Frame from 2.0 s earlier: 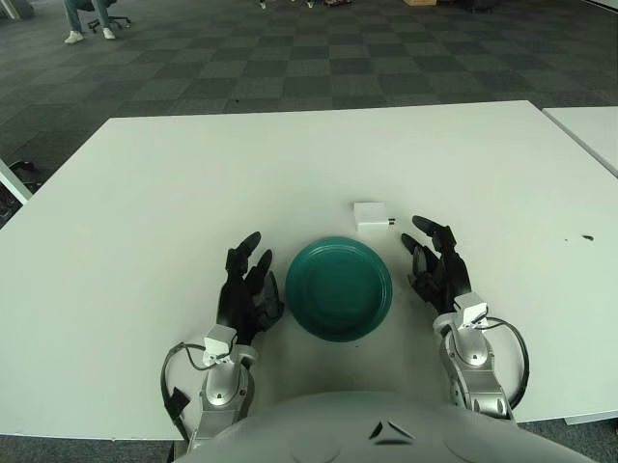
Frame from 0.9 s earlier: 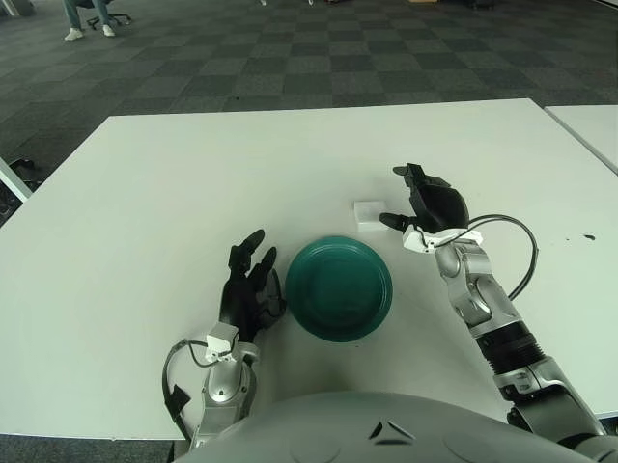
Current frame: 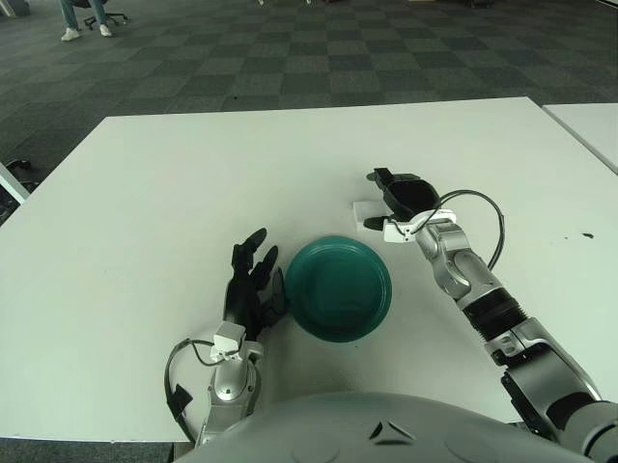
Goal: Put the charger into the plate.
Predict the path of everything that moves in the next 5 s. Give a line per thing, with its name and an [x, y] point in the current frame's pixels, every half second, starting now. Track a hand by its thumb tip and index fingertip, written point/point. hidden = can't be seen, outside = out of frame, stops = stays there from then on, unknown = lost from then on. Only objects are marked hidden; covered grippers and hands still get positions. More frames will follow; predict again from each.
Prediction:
white charger: [370, 215] [370, 215] [370, 215] [370, 215] [370, 215] [371, 212] [373, 209] [375, 207] [378, 204] [369, 205] [352, 213]
right robot hand: [363, 224]/[367, 176] [360, 235]/[360, 189] [352, 235]/[353, 191] [345, 227]/[346, 188] [344, 225]/[345, 188] [346, 224]/[348, 191] [348, 224]/[351, 193] [351, 224]/[354, 195] [355, 224]/[357, 193] [349, 229]/[346, 194] [338, 244]/[325, 204]

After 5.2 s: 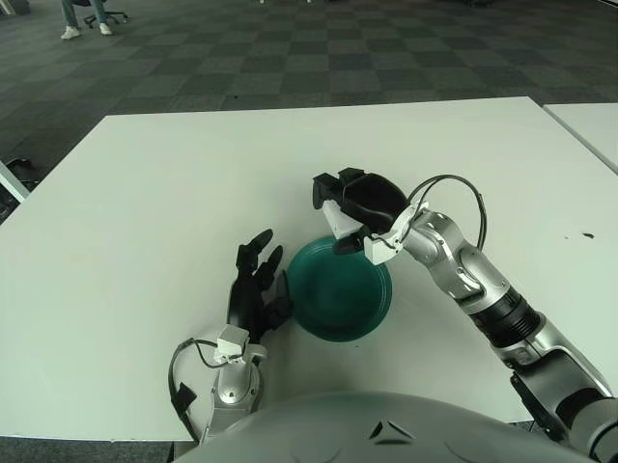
white charger: [346, 216] [343, 248] [338, 278] [335, 292] [333, 294] [331, 294] [332, 294] [334, 292] stops
right robot hand: [334, 250]/[317, 207] [335, 282]/[311, 241] [338, 311]/[303, 267] [336, 326]/[298, 279] [333, 328]/[295, 280] [330, 330]/[293, 280] [330, 332]/[294, 276] [335, 324]/[296, 265] [342, 304]/[304, 245] [360, 255]/[334, 207] [392, 235]/[372, 203]

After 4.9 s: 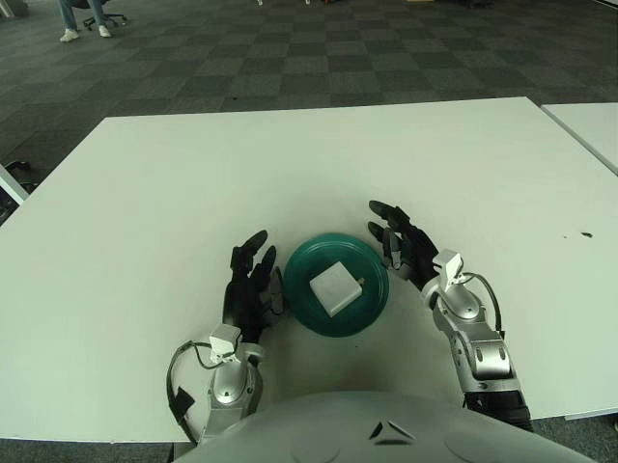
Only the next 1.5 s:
right robot hand: [390, 234]/[370, 203] [399, 235]/[379, 204] [408, 236]/[387, 205] [417, 237]/[396, 206]

